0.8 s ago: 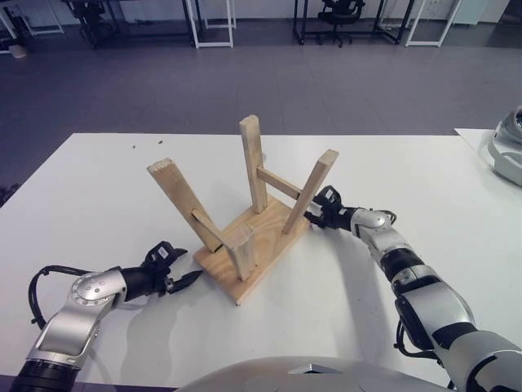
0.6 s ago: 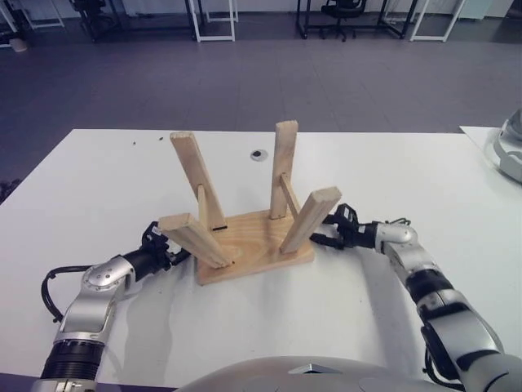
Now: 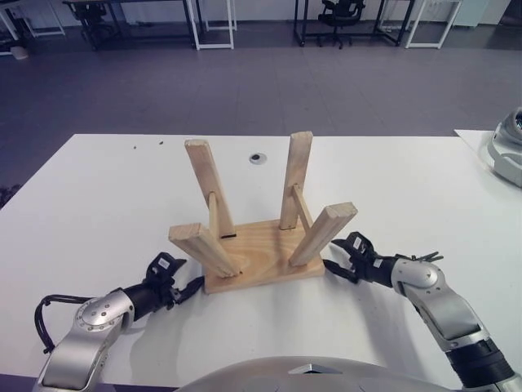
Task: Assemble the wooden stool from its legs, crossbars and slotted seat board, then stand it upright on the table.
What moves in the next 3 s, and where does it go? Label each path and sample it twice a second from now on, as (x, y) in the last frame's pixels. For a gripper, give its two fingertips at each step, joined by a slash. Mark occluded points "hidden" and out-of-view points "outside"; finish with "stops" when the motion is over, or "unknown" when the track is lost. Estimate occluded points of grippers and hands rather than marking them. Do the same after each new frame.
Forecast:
wooden stool: (261, 226) (275, 233) (271, 233) (272, 231) (273, 241) (258, 249) (244, 228)
left gripper: (187, 261)/(205, 277) (190, 245)/(204, 270) (213, 252)/(223, 287) (214, 248)/(224, 273) (201, 227)/(209, 227) (179, 214)/(178, 192) (166, 185)/(153, 158)
right gripper: (331, 241)/(322, 260) (357, 231)/(352, 255) (334, 245)/(334, 275) (341, 243)/(339, 265) (365, 229)/(369, 230) (378, 220)/(392, 205) (389, 186)/(405, 167)

